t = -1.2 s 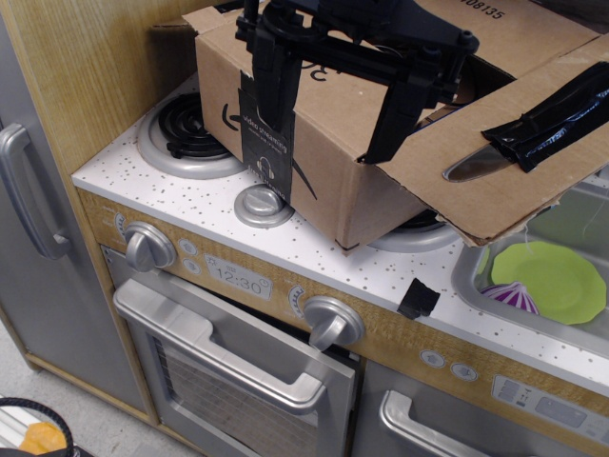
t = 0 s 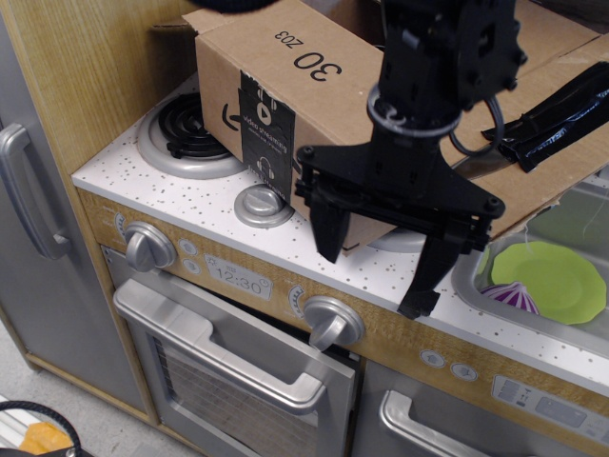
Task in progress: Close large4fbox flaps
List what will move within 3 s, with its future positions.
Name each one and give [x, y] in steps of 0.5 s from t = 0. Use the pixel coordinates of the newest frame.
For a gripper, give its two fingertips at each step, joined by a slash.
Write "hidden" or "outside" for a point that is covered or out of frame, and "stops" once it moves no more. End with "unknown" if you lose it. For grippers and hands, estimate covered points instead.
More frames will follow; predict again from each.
cardboard box: [395, 112] [395, 111] [393, 108] [390, 104] stops
black robot gripper: [330, 262]/[410, 307] [358, 260]/[439, 298] [383, 226]/[462, 262] [381, 139]/[451, 184] [362, 65]/[421, 123] [329, 40]/[379, 100] [304, 33]/[349, 92]

